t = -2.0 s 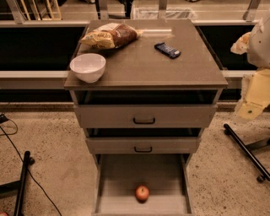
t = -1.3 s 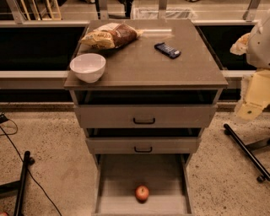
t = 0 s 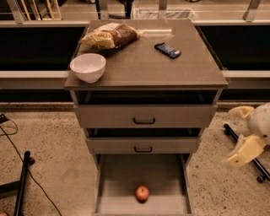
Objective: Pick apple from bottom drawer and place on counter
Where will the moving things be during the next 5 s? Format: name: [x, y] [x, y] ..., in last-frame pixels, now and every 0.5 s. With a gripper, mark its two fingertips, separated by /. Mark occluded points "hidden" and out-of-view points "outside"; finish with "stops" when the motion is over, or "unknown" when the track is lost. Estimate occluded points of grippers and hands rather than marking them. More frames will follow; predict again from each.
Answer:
robot gripper with yellow fingers: [229, 112]/[224, 164] [222, 142]/[216, 186] [208, 156]/[203, 198] [191, 163]/[189, 205] [171, 172]/[166, 214] [168, 172]/[161, 214] [167, 170]/[157, 210] [162, 159]/[148, 196] [163, 157]/[146, 191] [157, 162]/[144, 195] [151, 169]/[140, 201]

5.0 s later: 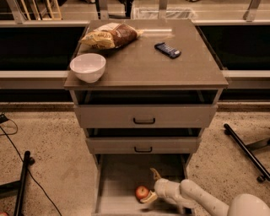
red apple: [142, 193] [142, 192] [142, 189] [144, 187] [148, 180] [160, 173] [169, 163] [167, 157] [164, 139] [164, 101] [164, 85]
robot gripper with yellow fingers: [151, 169]/[140, 201] [146, 174]/[139, 202] [140, 180]/[138, 197] [141, 178]/[139, 195] [145, 171]/[143, 189] [156, 163]/[154, 182] [164, 153]/[163, 173] [162, 147]/[162, 167] [157, 129]/[159, 151] [155, 90]/[161, 115] [154, 73]/[160, 99]

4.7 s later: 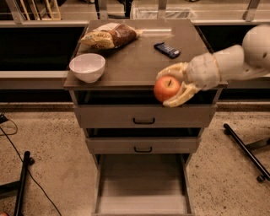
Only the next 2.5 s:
red apple: [167, 89] [162, 83] [159, 74] [158, 65] [159, 59] [158, 62]
robot gripper with yellow fingers: [157, 78]/[164, 104] [153, 71]/[158, 97] [152, 64]/[153, 86] [155, 55]/[149, 74] [157, 49]/[149, 68] [167, 41]/[149, 75]

